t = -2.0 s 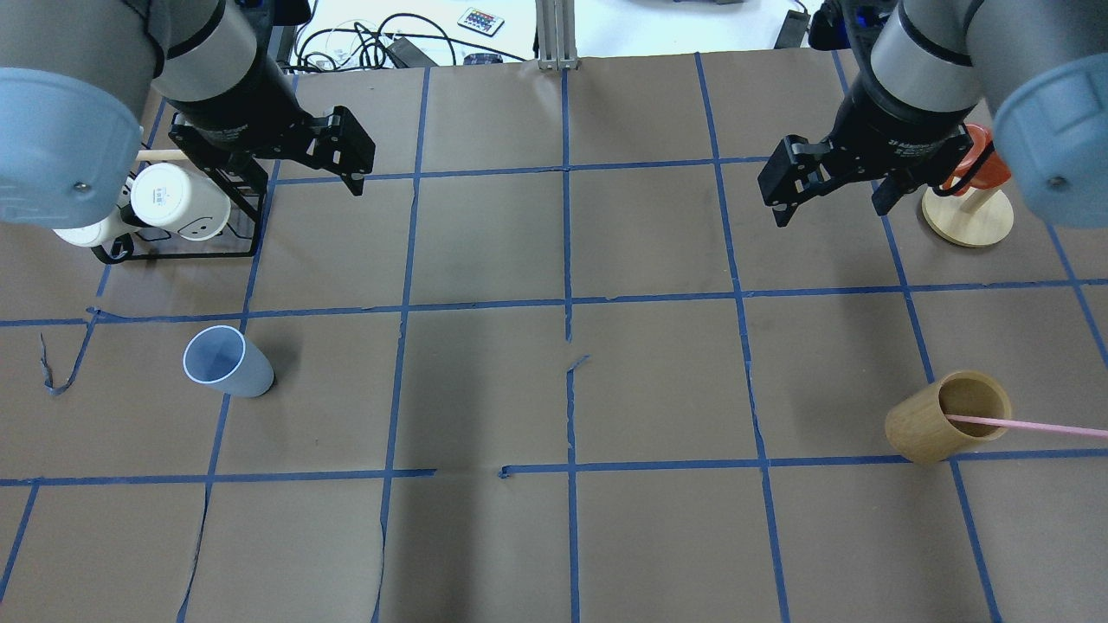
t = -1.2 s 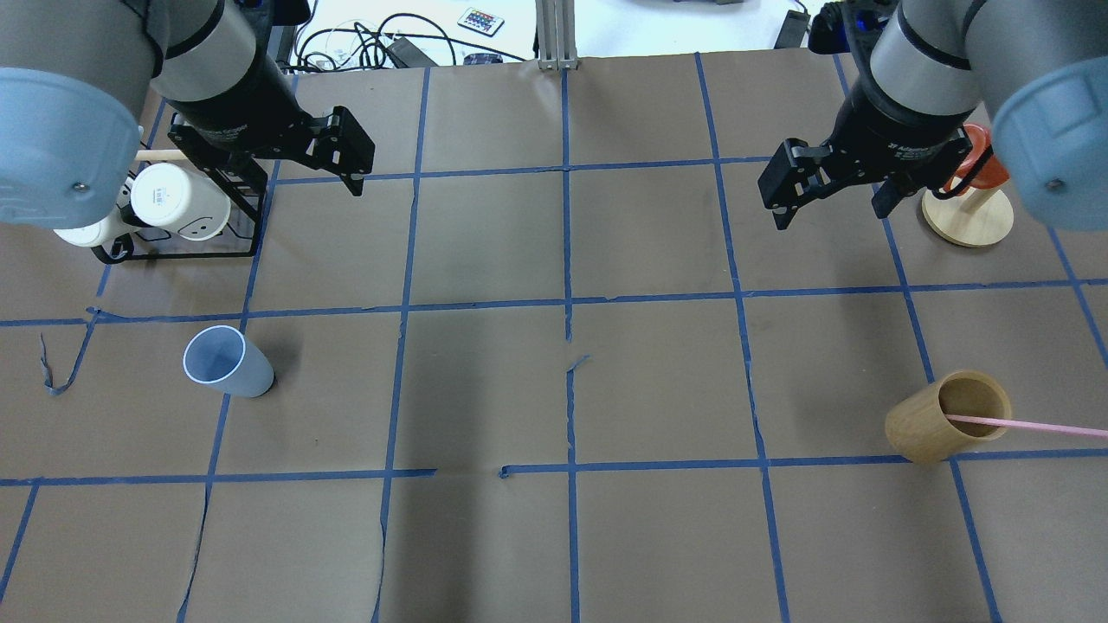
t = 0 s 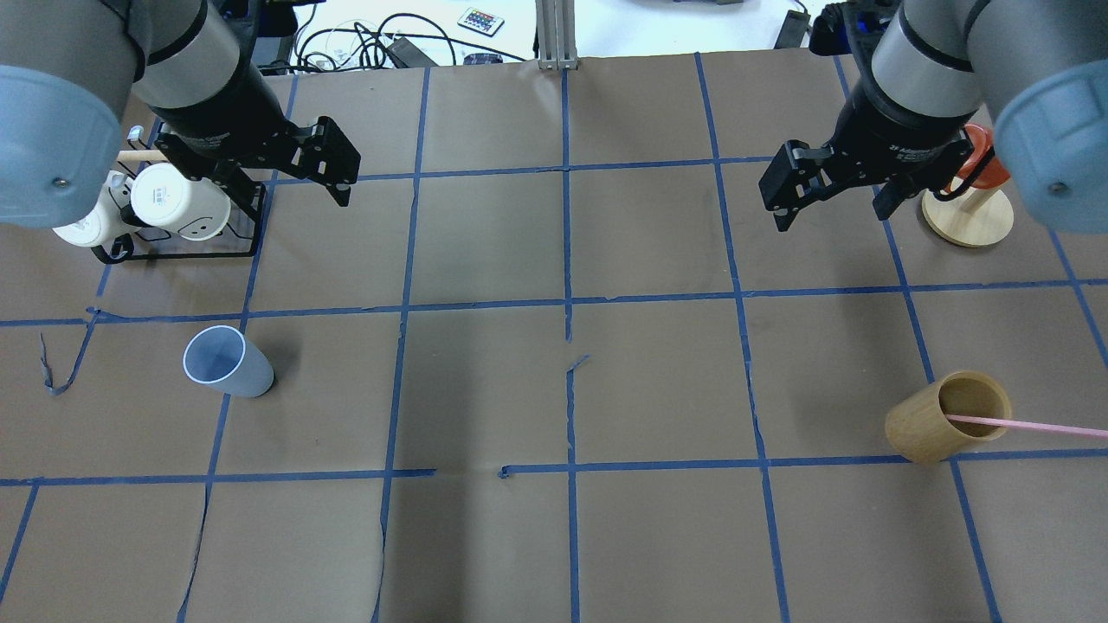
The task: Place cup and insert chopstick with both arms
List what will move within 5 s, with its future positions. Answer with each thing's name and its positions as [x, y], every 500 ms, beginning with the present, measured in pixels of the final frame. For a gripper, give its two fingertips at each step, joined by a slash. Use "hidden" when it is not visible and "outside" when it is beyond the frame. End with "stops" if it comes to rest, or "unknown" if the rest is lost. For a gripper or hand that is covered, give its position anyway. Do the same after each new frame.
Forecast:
light blue cup: [228, 362] [228, 362] [228, 362] [228, 362] [228, 362] [228, 362] [228, 364] [268, 357] [376, 331] [468, 332] [550, 348]
pink chopstick: [1021, 424] [1021, 424] [1021, 424] [1021, 424] [1021, 424] [1021, 424] [1021, 425] [1023, 424] [1027, 414] [1037, 402] [1051, 389]
bamboo holder cup: [947, 417] [947, 417] [947, 417] [947, 417] [947, 417] [947, 417] [947, 417] [955, 412] [976, 397] [983, 391] [983, 391]
robot's left gripper: [255, 196]/[342, 198] [244, 200]/[330, 203] [153, 226]/[229, 236] [106, 312]/[170, 318] [141, 353]/[199, 354] [160, 367]/[210, 365] [189, 377]/[204, 376] [207, 363]/[211, 363] [324, 341]/[327, 341] [452, 321]/[455, 320] [520, 351]/[524, 351]
robot's right gripper: [783, 220]/[874, 211] [784, 222]/[874, 213] [788, 234]/[879, 226] [868, 250]/[964, 244] [974, 340]/[1070, 325] [1007, 431]/[1090, 421] [1029, 447]/[1106, 437] [1050, 448]/[1078, 445] [1061, 445]/[1071, 443] [1077, 436]/[1087, 435] [1104, 420]/outside

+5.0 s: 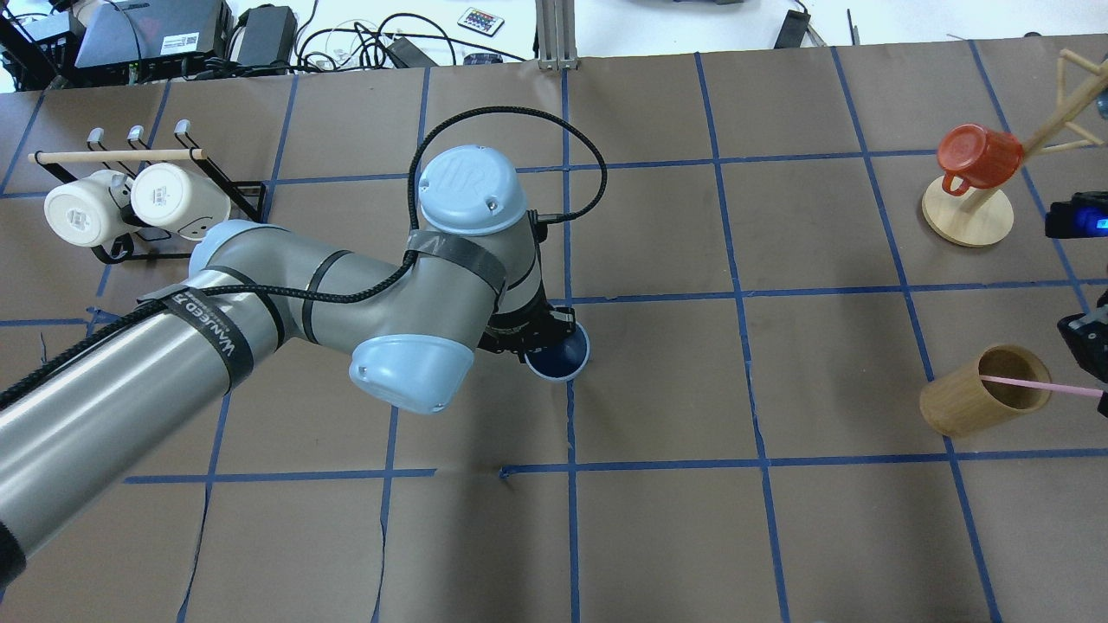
pink chopstick: [1053, 388] [1056, 355] [1014, 335] [925, 319] [805, 296] [679, 268] [593, 258] [575, 284] [573, 305] [580, 328] [588, 351]
robot's left gripper: [523, 354]/[526, 353] [532, 367]/[536, 366] [535, 375]/[545, 374] [499, 345]/[547, 341] [368, 250]/[440, 245] [242, 216]/[327, 212] [238, 210]/[324, 203] stops
robot's right gripper: outside outside [1078, 360]/[1090, 362] [948, 337]/[958, 341] [808, 302]/[817, 308] [662, 253]/[669, 261] [578, 236]/[584, 244] [559, 261]/[564, 268] [558, 276]/[563, 284] [559, 277]/[564, 284] [555, 268]/[570, 293]

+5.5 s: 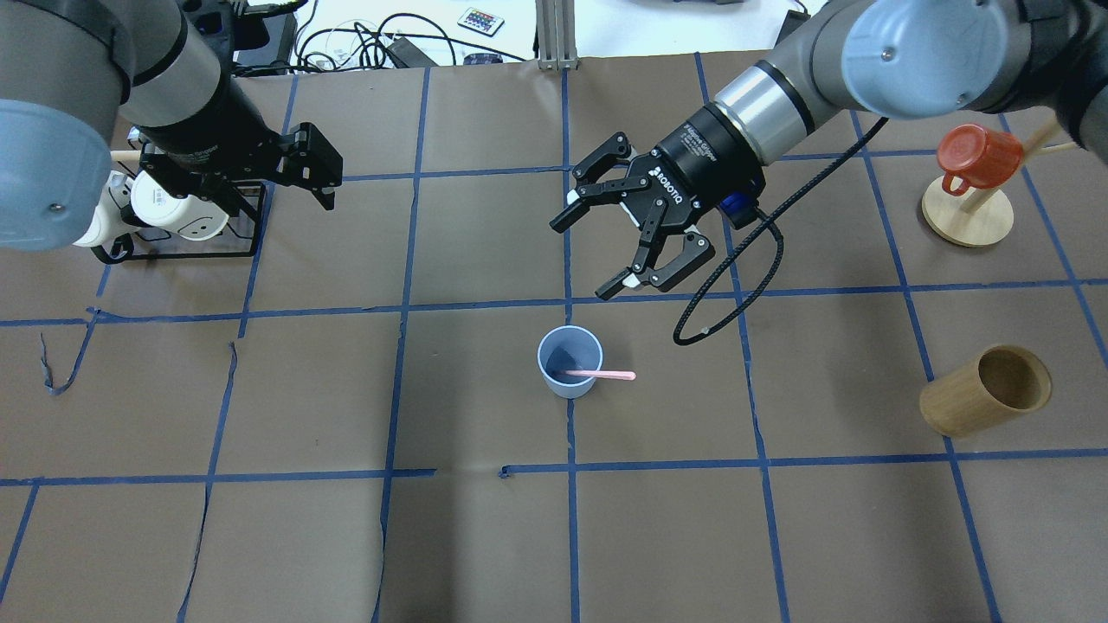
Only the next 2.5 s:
robot's right gripper: [559, 230]/[599, 293] [630, 214]/[688, 270] [731, 217]/[814, 243] [768, 174]/[850, 177] [776, 169]/[860, 167] [771, 175]/[862, 173]

